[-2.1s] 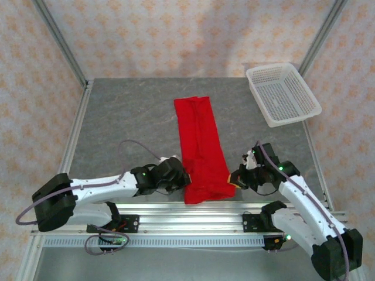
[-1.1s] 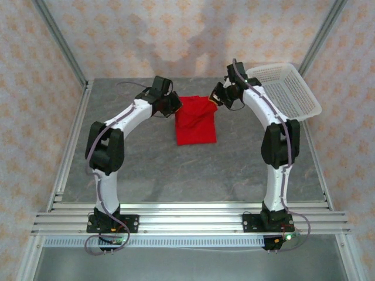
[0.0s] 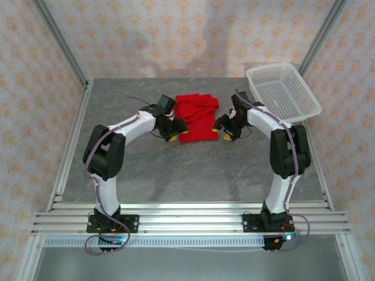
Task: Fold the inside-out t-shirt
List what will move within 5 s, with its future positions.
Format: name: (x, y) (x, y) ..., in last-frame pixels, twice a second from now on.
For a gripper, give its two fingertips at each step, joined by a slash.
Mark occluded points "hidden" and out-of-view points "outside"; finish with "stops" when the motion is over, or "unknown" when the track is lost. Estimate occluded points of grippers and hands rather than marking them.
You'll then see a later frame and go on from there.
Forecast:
red t-shirt: (196, 117) (196, 123) (198, 133) (202, 143) (202, 143) (202, 143) (202, 143) (202, 143) (202, 142) (201, 139) (201, 138)
robot's left gripper: (176, 136)/(185, 131) (183, 136)/(184, 135) (176, 160)/(185, 156) (183, 146)/(194, 141) (195, 133)/(199, 131) (188, 121)/(190, 118) (186, 110)/(187, 108) (180, 111)/(185, 108) (195, 131)/(195, 131) (179, 109)/(179, 108) (176, 117)/(178, 115)
robot's right gripper: (215, 130)/(224, 137) (214, 134)/(214, 134) (218, 152)/(225, 156) (220, 129)/(226, 134) (217, 120)/(222, 124) (217, 133)/(223, 137) (213, 134)/(214, 135) (206, 112)/(208, 113) (225, 116)/(226, 117) (223, 125)/(225, 126) (215, 111)/(216, 112)

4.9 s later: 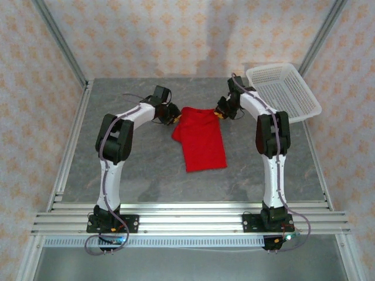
red t-shirt: (201, 138) (201, 138) (202, 138) (201, 137) (198, 137) (196, 138) (196, 135) (200, 124) (194, 81) (187, 144) (185, 135)
robot's left gripper: (178, 117)/(179, 115) (175, 120)/(178, 117) (168, 133)/(177, 126) (182, 126)/(191, 120) (178, 124)/(189, 118) (176, 115)/(188, 110) (181, 118)/(190, 114) (188, 113)/(188, 112) (185, 70)/(185, 70) (175, 141)/(175, 141) (170, 129)/(170, 129)
robot's right gripper: (216, 114)/(218, 115) (206, 97)/(207, 98) (220, 110)/(229, 116) (213, 112)/(220, 117) (209, 117)/(218, 121) (214, 121)/(223, 125) (208, 119)/(214, 123) (206, 112)/(207, 112) (207, 75)/(207, 75) (205, 140)/(205, 140) (201, 126)/(202, 127)

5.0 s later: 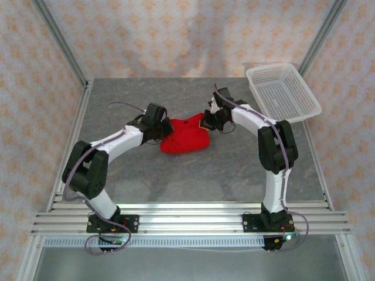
red t-shirt: (185, 135) (185, 137) (185, 137) (187, 138) (185, 139) (183, 138) (179, 137) (153, 126) (121, 116) (122, 114) (122, 108)
robot's left gripper: (170, 129)/(170, 129) (163, 133)/(168, 130) (162, 122)/(167, 119) (171, 143)/(175, 141) (158, 128)/(166, 123) (164, 124)/(174, 117) (141, 110)/(156, 103) (128, 145)/(144, 134) (125, 151)/(136, 135) (126, 131)/(130, 120) (131, 118)/(133, 113)
robot's right gripper: (201, 126)/(202, 126) (198, 125)/(204, 127) (205, 121)/(210, 123) (202, 140)/(206, 142) (204, 116)/(211, 119) (202, 121)/(209, 125) (206, 137)/(214, 142) (162, 129)/(167, 132) (157, 109)/(164, 114) (193, 115)/(202, 120) (197, 115)/(206, 121)

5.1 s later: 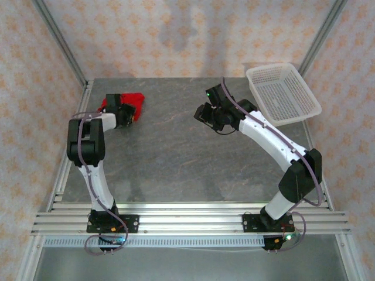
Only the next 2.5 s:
red t-shirt: (122, 107) (107, 85) stops
robot's left gripper: (132, 116)/(134, 110) (118, 93)/(119, 87) (115, 91)/(125, 76) (108, 135)/(128, 127) (114, 136)/(134, 133) (116, 133)/(136, 132)
robot's right gripper: (198, 116)/(207, 121) (203, 118)/(212, 123) (236, 114)/(246, 122) (260, 140)/(280, 145) (257, 131)/(277, 137) (256, 130)/(275, 135)

